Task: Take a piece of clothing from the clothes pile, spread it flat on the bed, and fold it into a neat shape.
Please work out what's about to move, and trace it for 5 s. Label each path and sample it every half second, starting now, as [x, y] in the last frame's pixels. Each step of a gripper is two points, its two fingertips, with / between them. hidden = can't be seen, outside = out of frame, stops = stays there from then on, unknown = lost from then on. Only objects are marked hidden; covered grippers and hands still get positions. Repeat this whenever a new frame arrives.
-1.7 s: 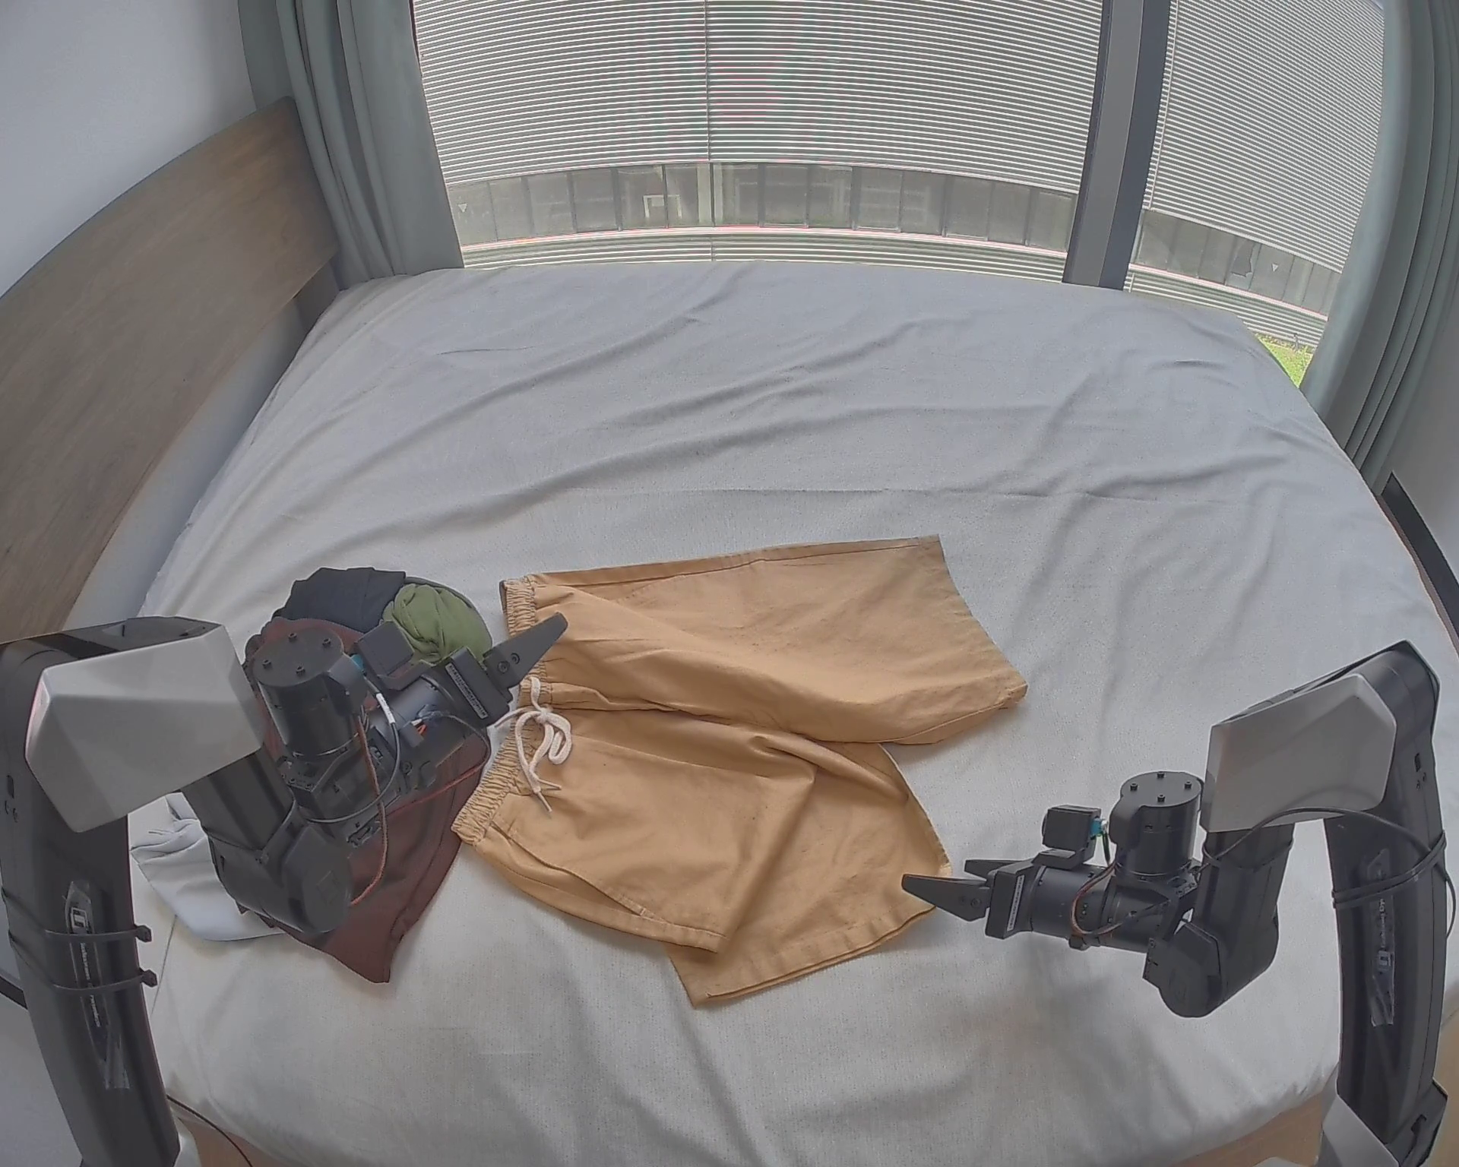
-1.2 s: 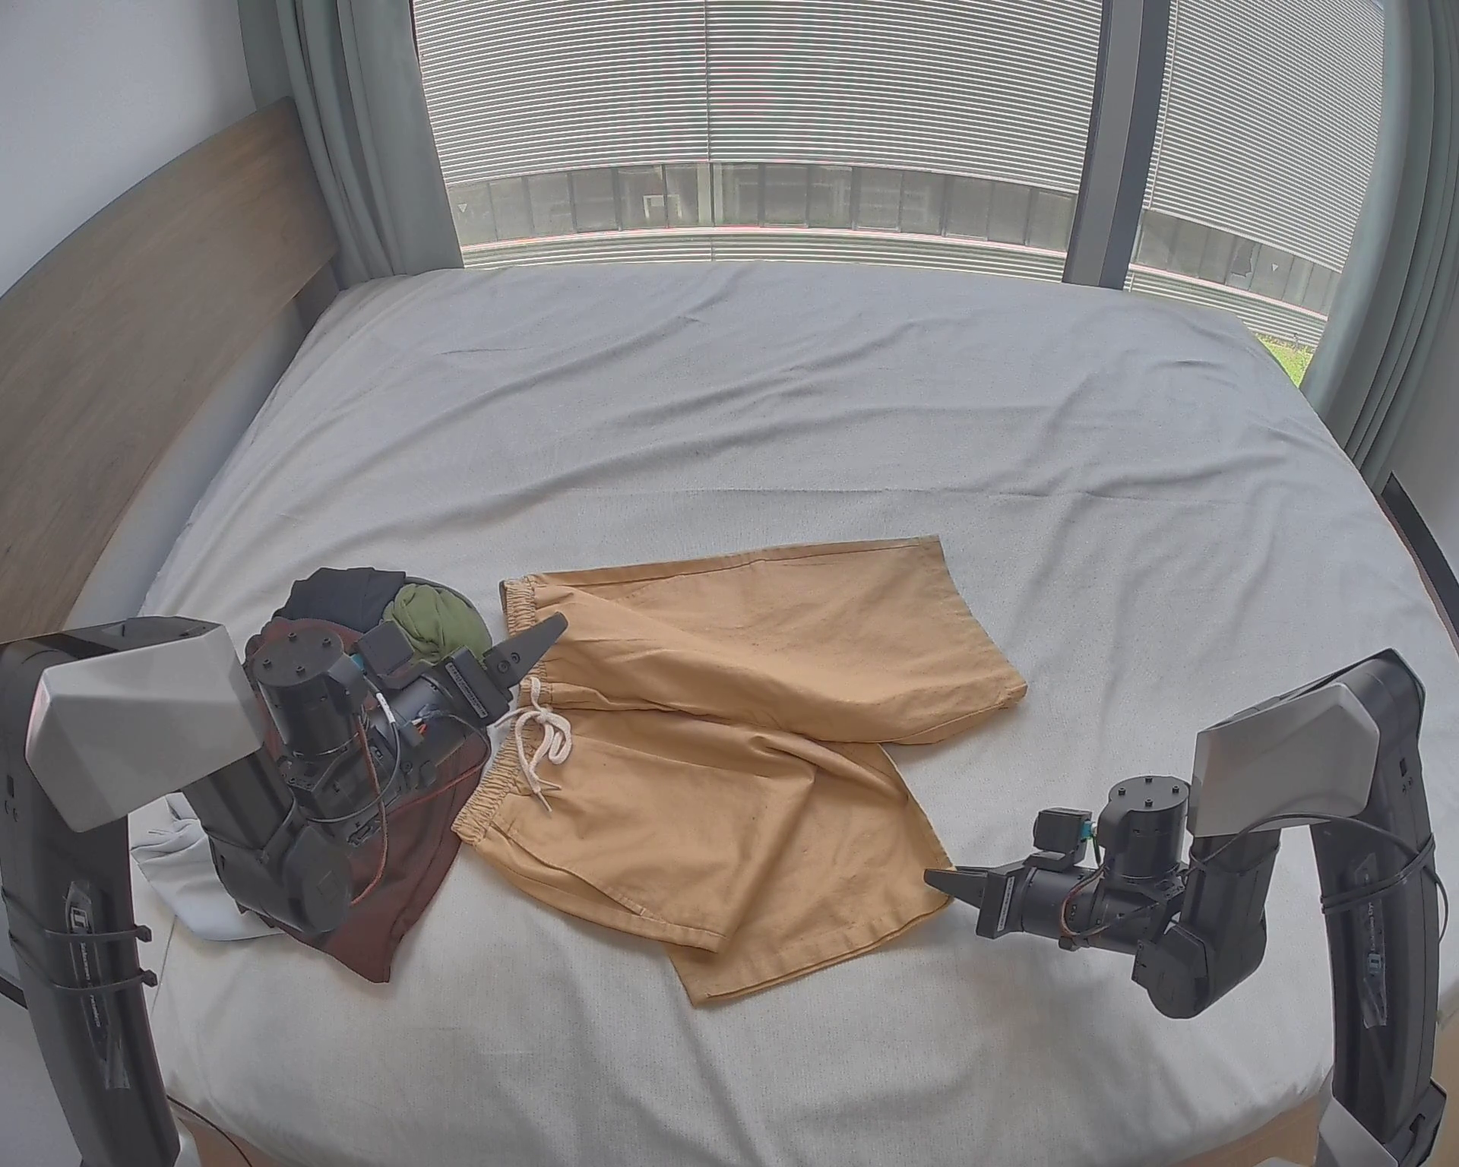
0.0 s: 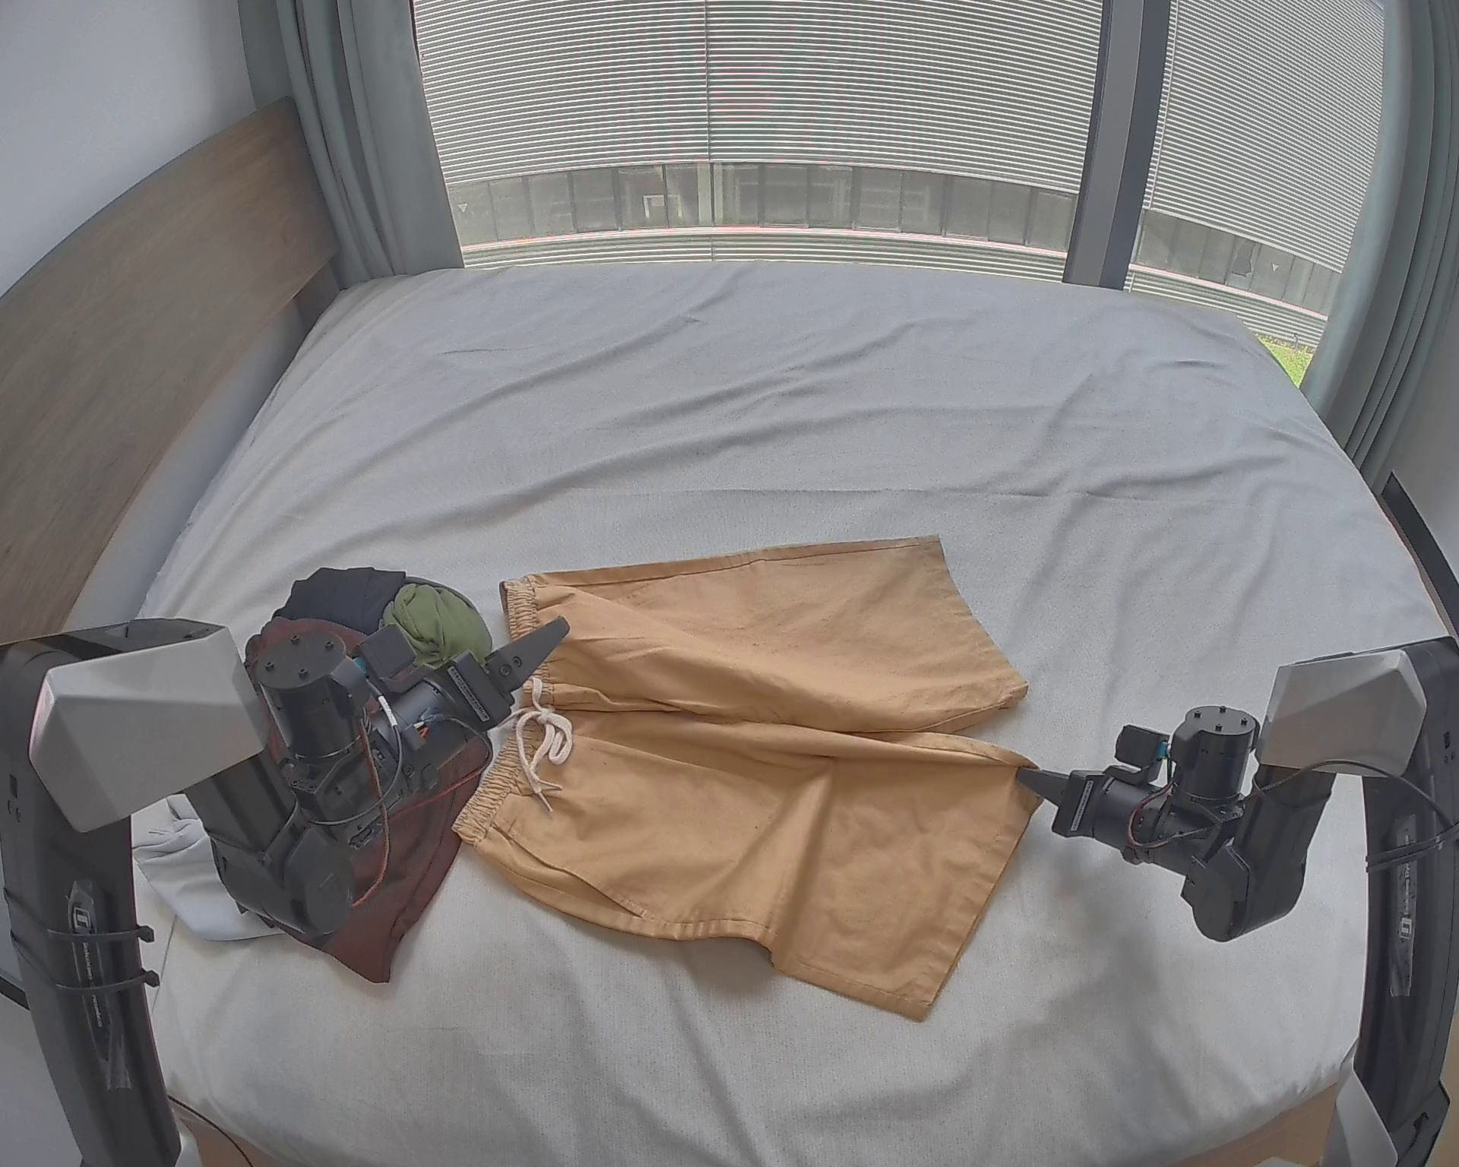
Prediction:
robot's left gripper: [501, 659]/[561, 625] [503, 662]/[562, 628] [504, 663]/[563, 629] [501, 665]/[560, 632] [448, 715]/[511, 688] [450, 799]/[515, 771] [454, 834]/[518, 806] [461, 834]/[524, 806] [487, 821]/[493, 818] stops
robot's right gripper: [1025, 769]/[1028, 769] [1031, 731]/[1035, 732] [1027, 723]/[1031, 723] [1018, 698]/[1075, 704] [1001, 685]/[1063, 688] [961, 706]/[1026, 701] [961, 704]/[1027, 699] [960, 704]/[1026, 698] [960, 726]/[1026, 719] [968, 878]/[1038, 872] [970, 934]/[1042, 930]

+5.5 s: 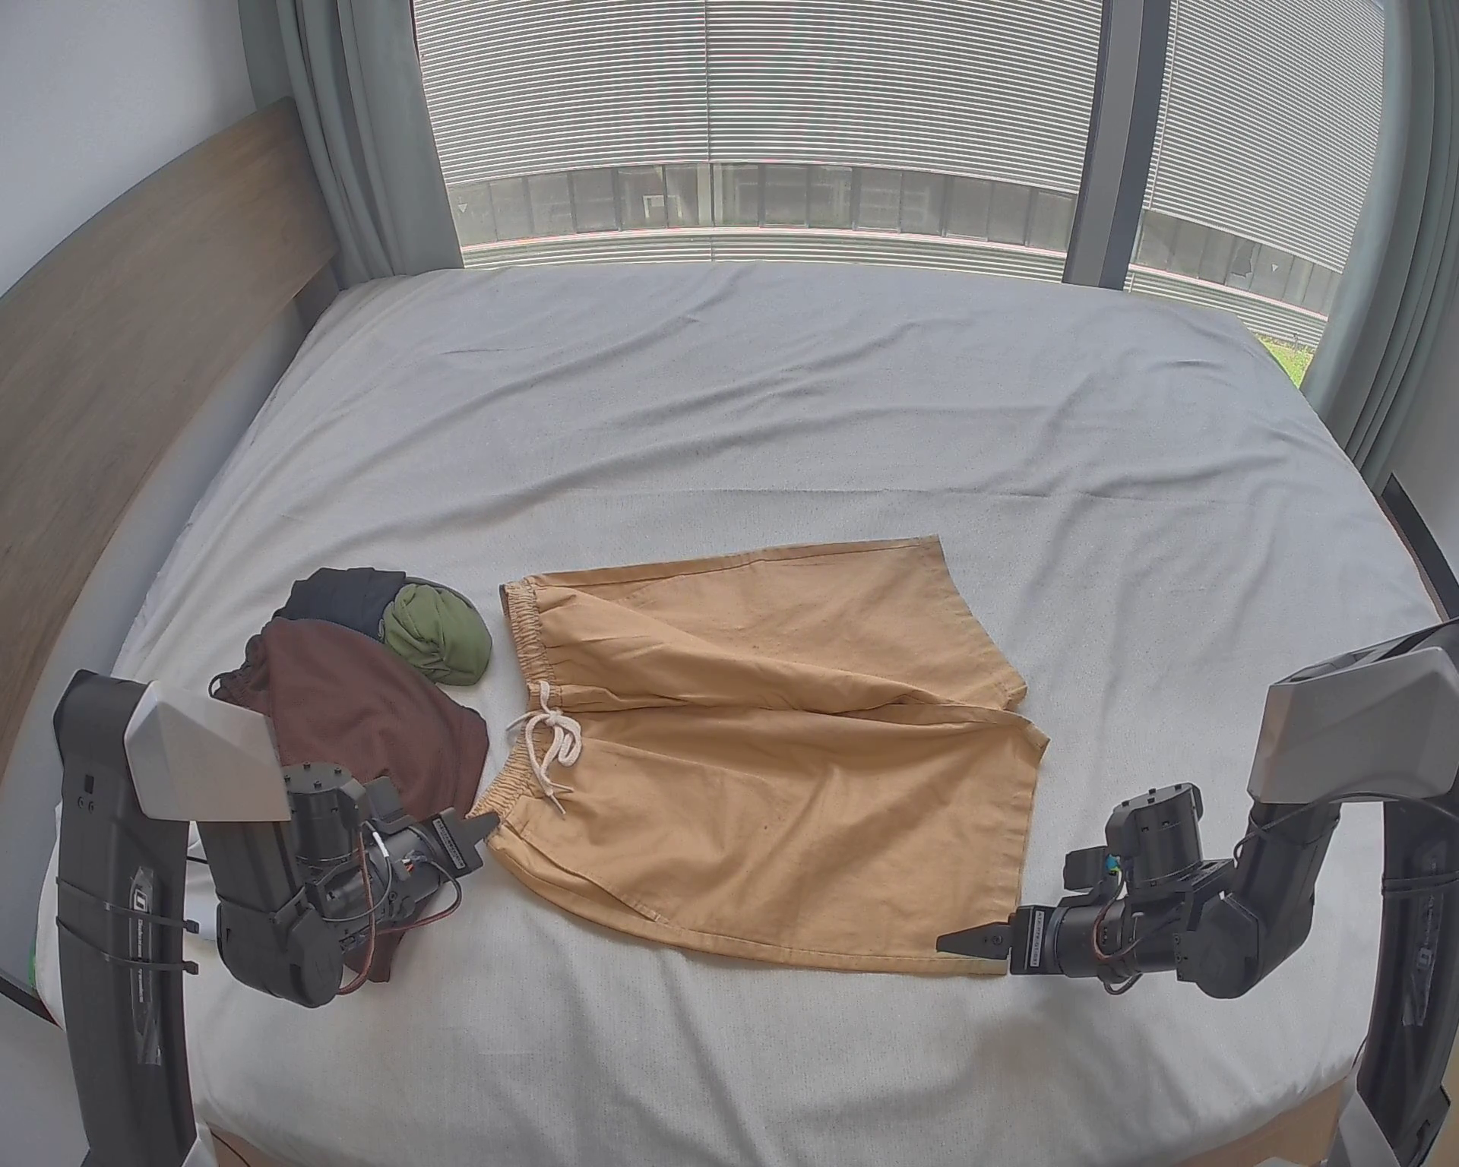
tan drawstring shorts: [766, 757] [766, 757] [766, 757] [771, 775] [777, 794] [780, 806] stops
robot's left gripper: [490, 817]/[495, 815] [491, 818]/[496, 816] [493, 821]/[498, 819] [489, 872]/[494, 870] [475, 916]/[481, 915] [474, 932]/[480, 931] [451, 929]/[501, 924] [392, 844]/[459, 822] [375, 808]/[439, 780] [430, 901]/[498, 881] [454, 944]/[525, 927]
robot's right gripper: [942, 937]/[1014, 942] [943, 936]/[1007, 941] [979, 940]/[982, 940] [1013, 957]/[1017, 957] [1038, 986]/[1042, 986] [1039, 998]/[1044, 998] [1025, 999]/[1058, 997] [1091, 881]/[1161, 881] [1112, 857]/[1181, 858] [1051, 928]/[1125, 912] [1043, 944]/[1117, 927]

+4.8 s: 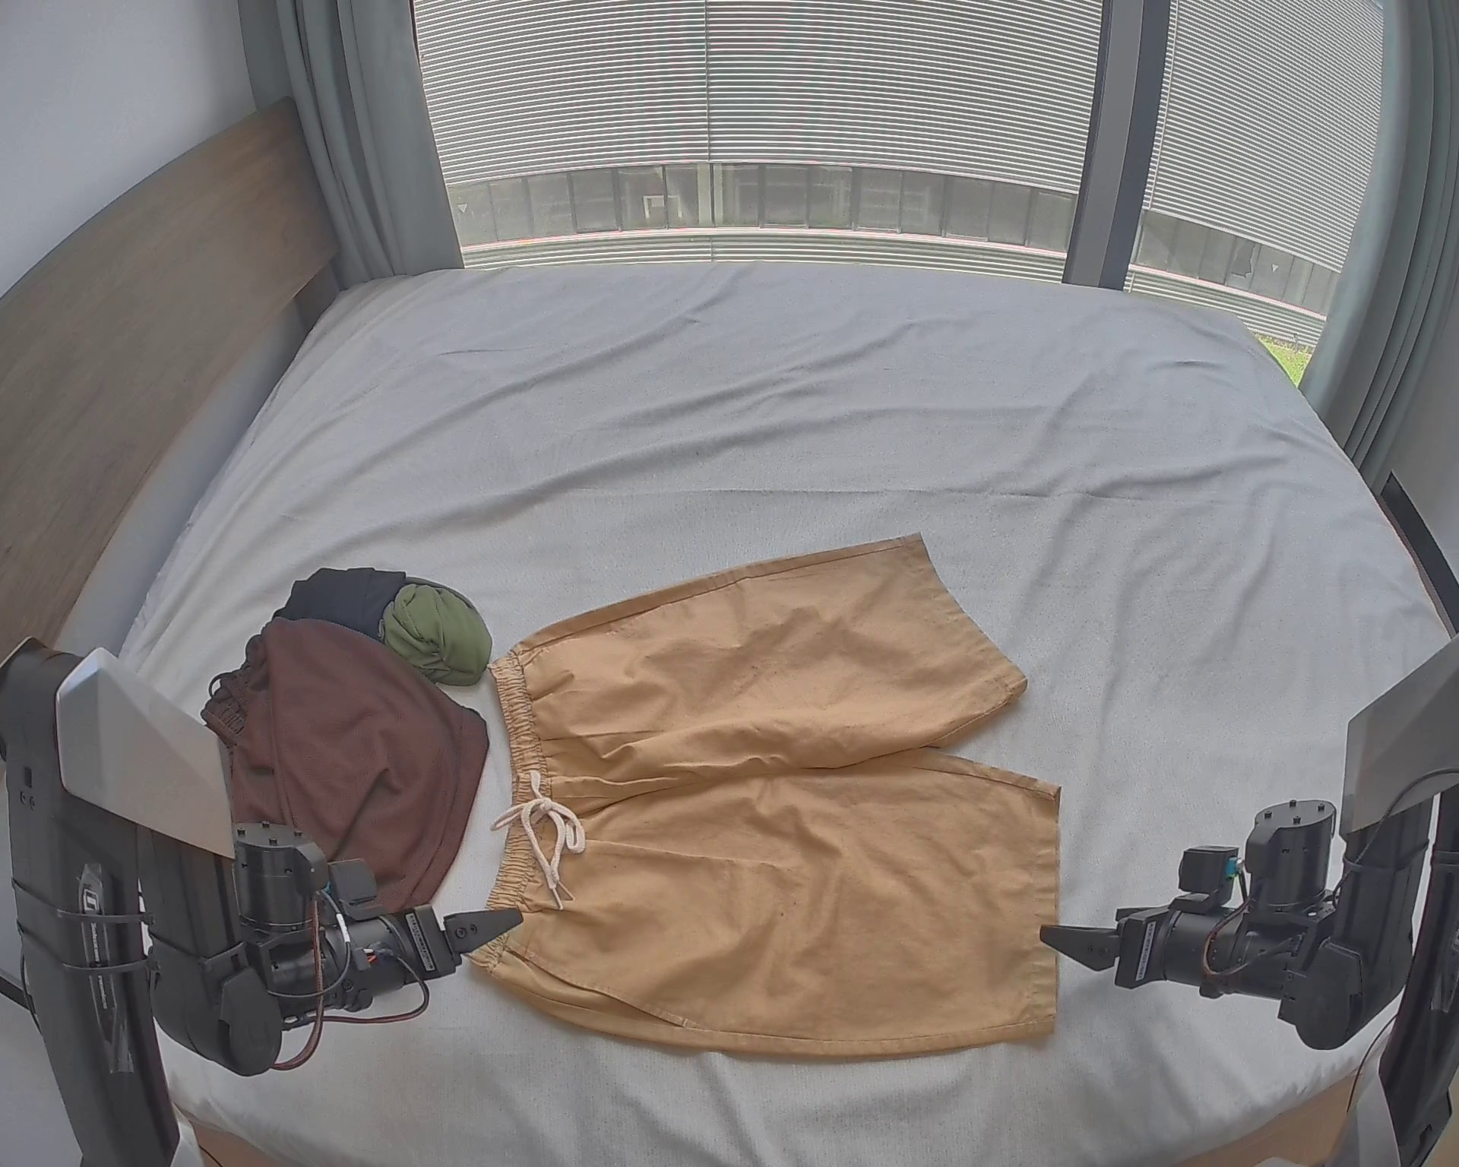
robot's left gripper: [445, 932]/[515, 913] [458, 950]/[531, 933] [491, 948]/[500, 946] [493, 948]/[498, 947] [493, 947]/[498, 946] [493, 947]/[498, 946] [493, 947]/[498, 946] [486, 977]/[492, 976] [486, 1010]/[492, 1010] [495, 971]/[501, 971] [497, 890]/[503, 889]
robot's right gripper: [1047, 924]/[1121, 908] [1042, 949]/[1116, 932] [1042, 950]/[1117, 933] [1026, 971]/[1100, 958] [999, 1014]/[1074, 1003] [997, 1020]/[1066, 1011] [1030, 1014]/[1035, 1014] [1041, 1023]/[1046, 1022] [1055, 1016]/[1060, 1015] [1052, 942]/[1057, 941] [1063, 870]/[1067, 869]

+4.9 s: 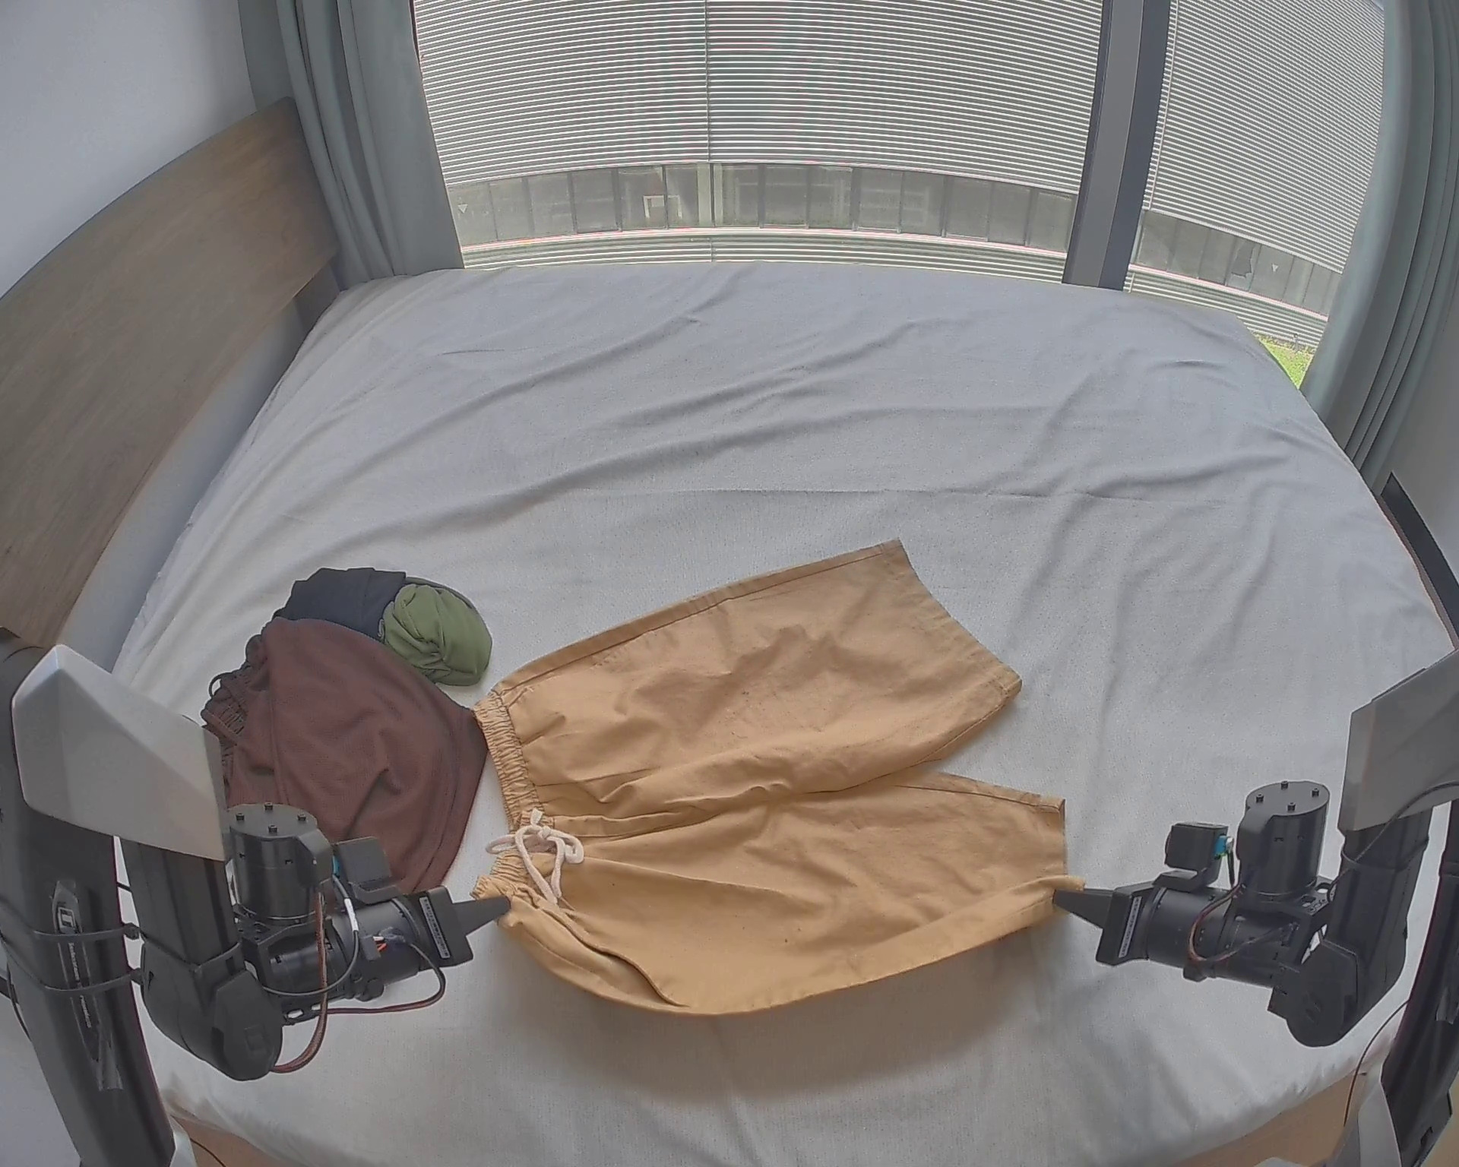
tan drawstring shorts: [768, 793] [772, 770] [779, 748] [794, 726] [794, 711] [787, 698] [780, 693] [772, 693] [766, 696] [761, 700] [756, 705]
robot's left gripper: [498, 903]/[504, 902] [498, 861]/[503, 860] [499, 837]/[504, 835] [503, 810]/[508, 807] [497, 787]/[502, 784] [490, 765]/[494, 762] [485, 753]/[489, 749] [480, 740]/[484, 736] [479, 735]/[483, 731] [483, 734]/[487, 730] [425, 727]/[478, 665]
robot's right gripper: [1059, 892]/[1064, 891] [1060, 784]/[1064, 784] [1050, 709]/[1054, 709] [1047, 626]/[1051, 627] [1032, 559]/[1036, 561] [1008, 528]/[1012, 530] [990, 505]/[994, 507] [975, 504]/[979, 506] [959, 511]/[963, 512] [951, 513]/[959, 516] [921, 486]/[987, 513]

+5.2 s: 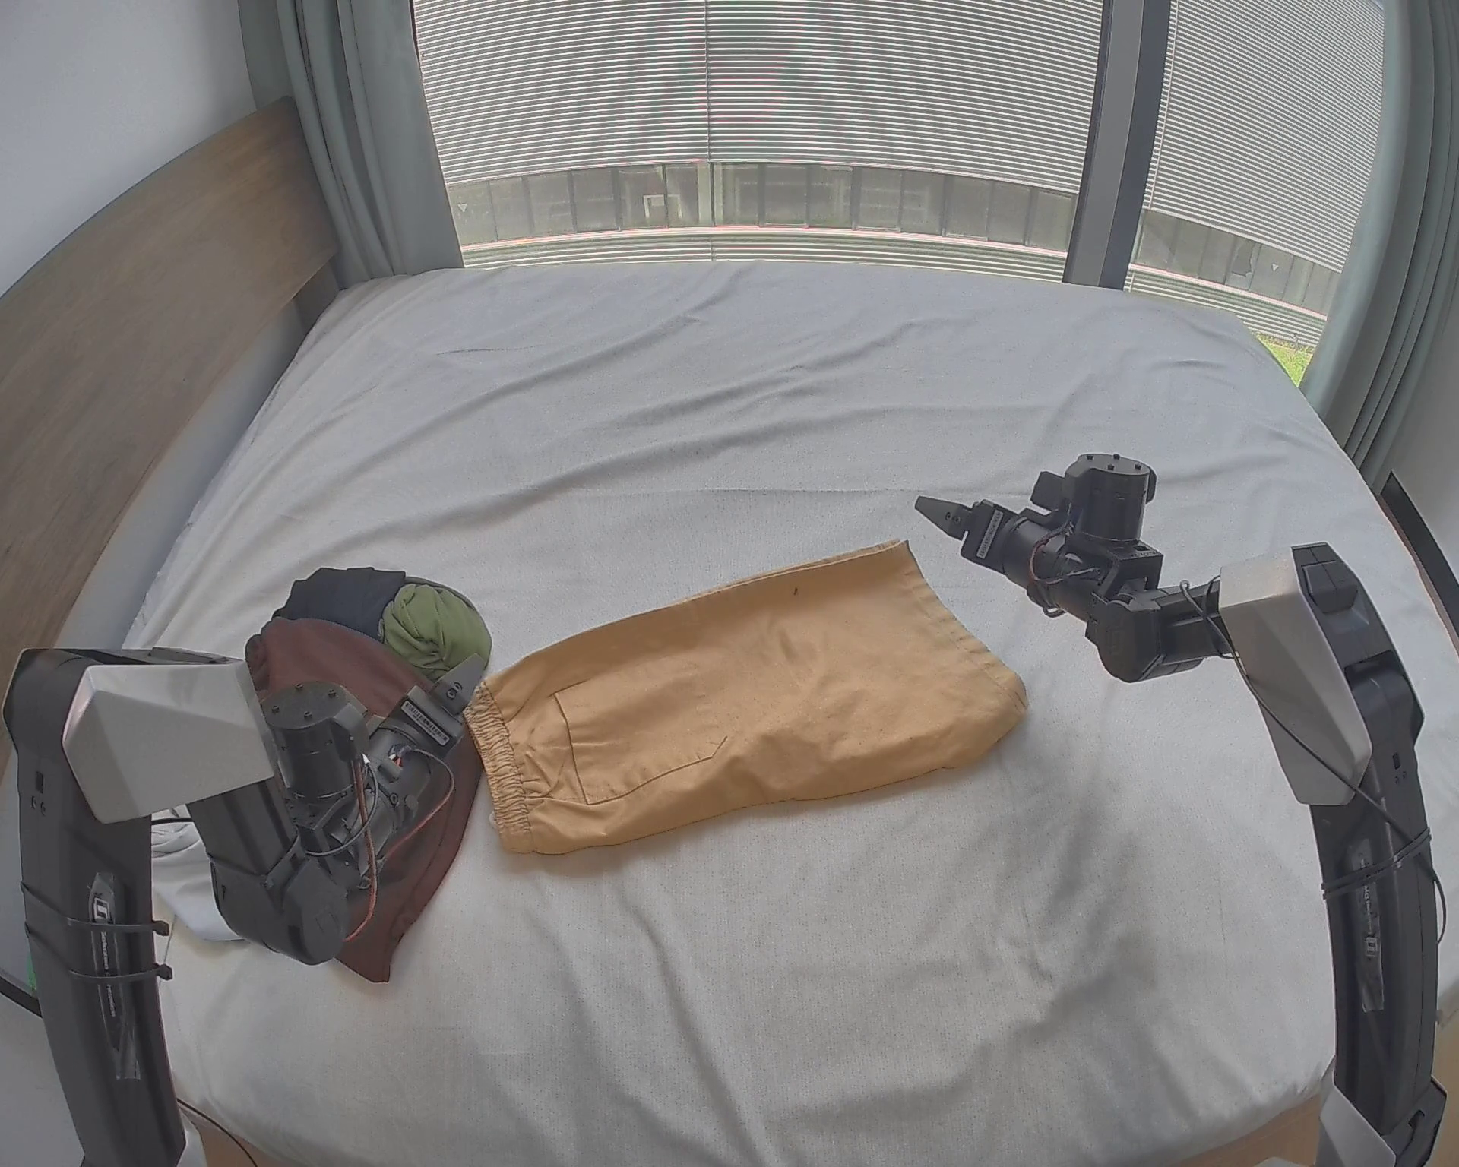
tan drawstring shorts: [755, 707] [755, 707] [755, 707] [755, 707] [755, 707] [755, 707] [755, 707] [757, 711] [764, 721] [779, 743] [808, 786]
robot's left gripper: [424, 723]/[477, 662] [449, 723]/[509, 663] [479, 755]/[555, 714] stops
robot's right gripper: [923, 499]/[990, 527] [916, 575]/[989, 602] [927, 649]/[994, 684] [908, 705]/[975, 736] [882, 738]/[948, 770] [854, 727]/[916, 765] [838, 692]/[891, 736] [839, 702]/[889, 742] [861, 737]/[864, 740] [883, 786]/[887, 788] [925, 842]/[929, 844]

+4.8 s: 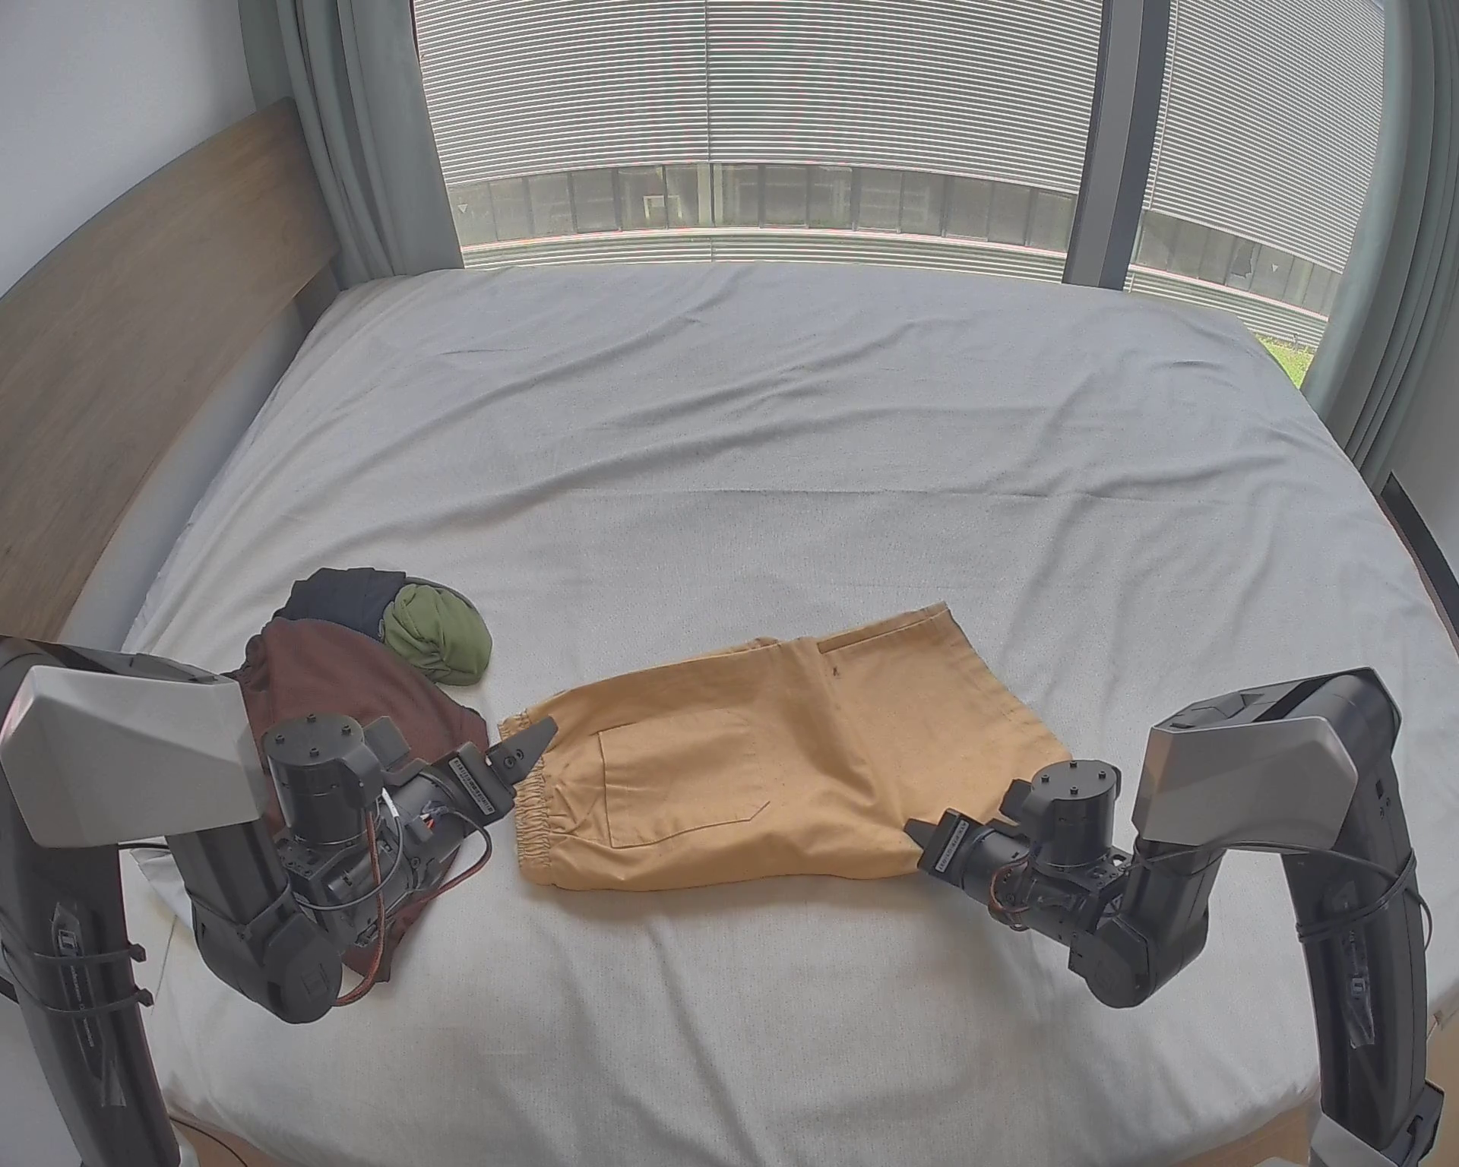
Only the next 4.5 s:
tan drawstring shorts: [796, 768] [828, 814] [834, 832] stops
robot's left gripper: [475, 764]/[550, 723] [475, 763]/[550, 723] [475, 764]/[549, 723] [478, 768]/[553, 727] [507, 808]/[583, 772] [517, 848]/[591, 811] [541, 882]/[613, 842] [570, 898]/[641, 858] [599, 877]/[662, 827] [601, 853]/[661, 800]
robot's right gripper: [911, 819]/[915, 821] [954, 886]/[958, 888] [959, 909]/[973, 914] [913, 933]/[993, 950] [881, 903]/[960, 916] [860, 823]/[934, 844] stops

